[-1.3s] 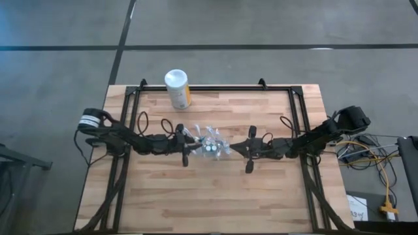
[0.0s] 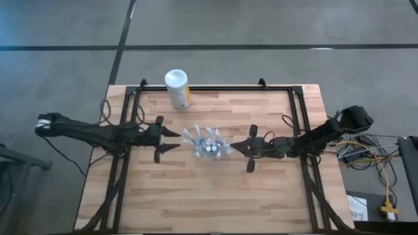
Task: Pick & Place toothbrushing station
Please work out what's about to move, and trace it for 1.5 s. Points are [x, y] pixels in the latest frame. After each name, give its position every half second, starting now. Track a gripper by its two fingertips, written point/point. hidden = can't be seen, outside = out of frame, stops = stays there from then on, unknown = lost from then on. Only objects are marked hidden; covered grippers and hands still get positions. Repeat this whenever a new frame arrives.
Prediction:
robot's left gripper: [181, 135]/[181, 144] [164, 134]/[164, 135] [168, 138]/[168, 138] [168, 137]/[168, 137]
robot's right gripper: [230, 145]/[230, 145] [242, 136]/[242, 136] [252, 131]/[252, 131] [258, 129]/[259, 129]

